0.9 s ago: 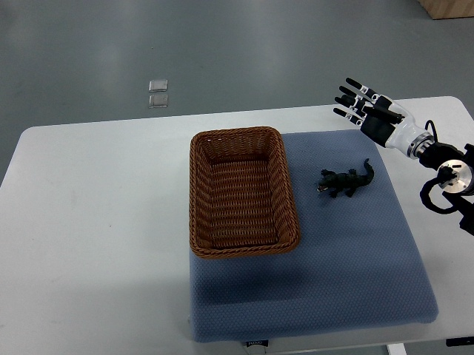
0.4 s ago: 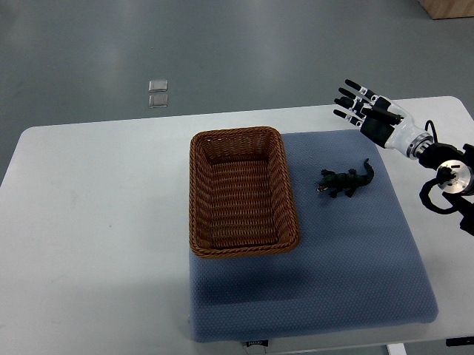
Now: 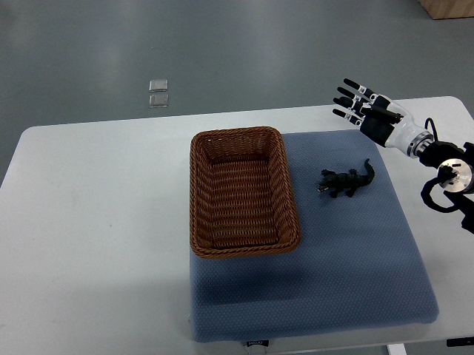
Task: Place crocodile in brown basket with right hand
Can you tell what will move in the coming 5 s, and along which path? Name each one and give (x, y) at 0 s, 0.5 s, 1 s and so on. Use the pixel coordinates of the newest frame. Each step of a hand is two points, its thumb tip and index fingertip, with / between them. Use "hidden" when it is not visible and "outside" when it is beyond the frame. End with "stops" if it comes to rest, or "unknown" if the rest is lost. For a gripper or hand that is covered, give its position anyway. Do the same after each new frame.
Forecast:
white and black robot hand: (364, 109)/(344, 81) (359, 120)/(339, 90) (358, 119)/(337, 89) (372, 123)/(348, 89) (349, 145)/(330, 97) (348, 164)/(321, 120) (355, 182)/(316, 147) (357, 194)/(309, 168) (354, 194)/(309, 170) (355, 193)/(318, 173) (357, 193)/(322, 174)

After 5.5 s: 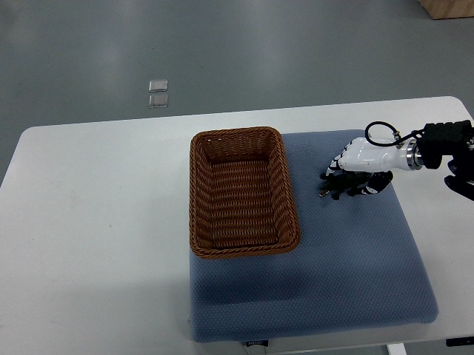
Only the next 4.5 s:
dark toy crocodile: (348, 183) (350, 180) (347, 165) (326, 133) (272, 165) (239, 193) (240, 213) (240, 217) stops
white and black robot hand: (359, 192)/(326, 175) (363, 190)/(329, 172) (361, 176)/(327, 156) (343, 144)/(309, 122) (291, 174)/(250, 157) (257, 190)/(210, 170) (251, 183)/(199, 148) (267, 109)/(251, 48) (330, 90)/(308, 51) (359, 100)/(336, 74)

